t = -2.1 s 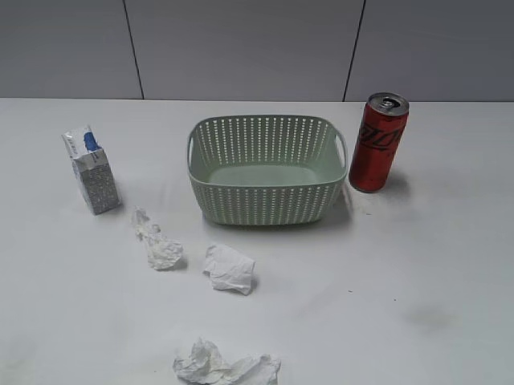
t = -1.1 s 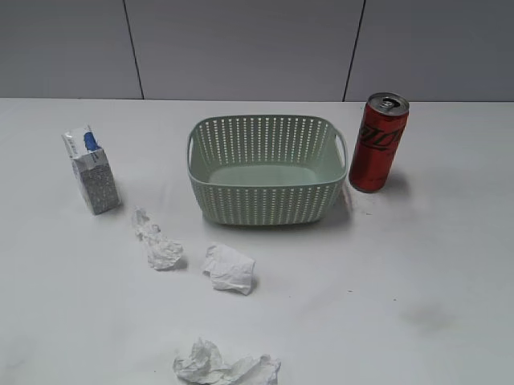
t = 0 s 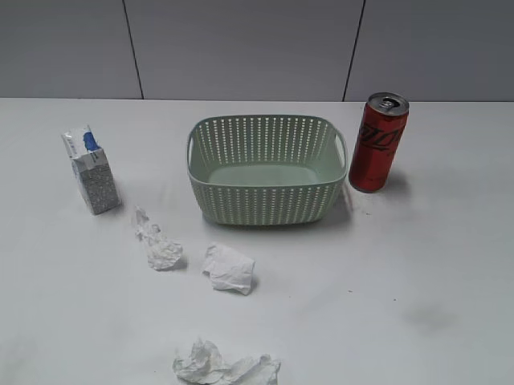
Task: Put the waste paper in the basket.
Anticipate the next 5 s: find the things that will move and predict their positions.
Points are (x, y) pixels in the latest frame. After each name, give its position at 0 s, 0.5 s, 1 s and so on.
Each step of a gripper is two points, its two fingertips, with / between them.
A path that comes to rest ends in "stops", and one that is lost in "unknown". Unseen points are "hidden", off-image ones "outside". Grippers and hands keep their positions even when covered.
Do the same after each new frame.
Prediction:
large crumpled white tissue: (226, 366) (226, 366) (226, 366) (226, 366) (227, 366) (228, 366) (228, 366) (236, 369) (213, 310) (225, 193) (256, 79)
robot's right gripper: outside outside outside (409, 262)/(451, 241) (261, 352)/(299, 306) outside/(228, 333) outside/(245, 351) outside/(242, 375) (219, 350)/(221, 348) (190, 183)/(190, 181) (264, 84)/(265, 83)

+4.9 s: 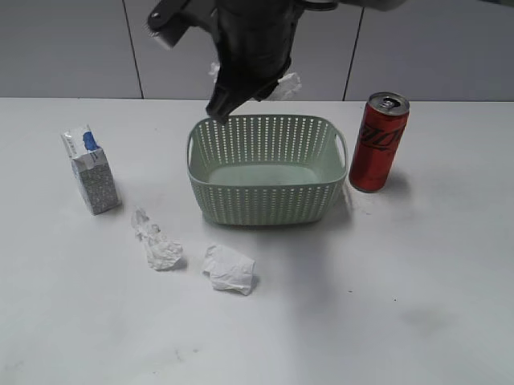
large crumpled white tissue: (255, 82) (265, 63) (258, 123) (274, 165) (279, 176) (279, 176) (279, 176) hidden hidden hidden hidden
folded white tissue: (230, 269) (230, 269) (230, 269) (230, 269) (230, 269) (230, 269) (230, 269) (230, 269) (233, 272) (236, 277) (235, 249)
robot's right gripper: (254, 94)/(255, 92) (265, 72)/(266, 71) (254, 129)/(256, 128) (244, 166)/(279, 139) (217, 122)/(256, 100) (136, 86)/(184, 78) (167, 204)/(210, 173) (205, 267)/(242, 237) (209, 274)/(243, 251) (229, 274)/(236, 269) (237, 255)/(237, 255)

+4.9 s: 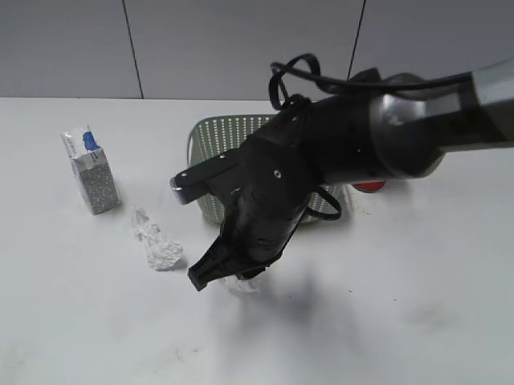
large crumpled white tissue: hidden (279, 176) (279, 176) (279, 176) (279, 176) (279, 176) (279, 176) (286, 184) (292, 191) (299, 199) (315, 192)
folded white tissue: (236, 271) (231, 177) (265, 71) (263, 152) hidden hidden hidden hidden hidden (281, 219) (290, 211)
narrow twisted white tissue: (157, 241) (157, 241) (157, 241) (157, 241) (157, 241) (157, 241) (157, 241) (155, 242) (154, 243) (151, 239) (150, 188)
green plastic basket: (267, 169) (267, 169) (267, 169) (267, 169) (267, 169) (267, 169) (267, 169) (273, 178) (279, 188) (287, 193) (297, 186)
robot's right gripper: (240, 272)/(240, 272) (238, 177)/(238, 177) (270, 77)/(270, 77) (257, 135)/(269, 127) (244, 144)/(279, 123) (144, 139)/(184, 107) (121, 229)/(155, 204) (136, 249)/(164, 224) (145, 263)/(167, 244) (154, 250)/(157, 248) (147, 208)/(149, 206)

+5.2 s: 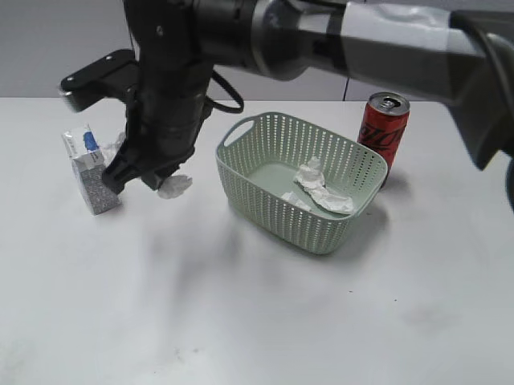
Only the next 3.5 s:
narrow twisted white tissue: (149, 168) (251, 91) (302, 133) (308, 164) (312, 188) stops
robot's right gripper: (156, 179)/(158, 177) (250, 105)/(252, 104) (304, 144)/(309, 141) (290, 156)/(324, 133) (382, 82)/(425, 66) outside outside outside

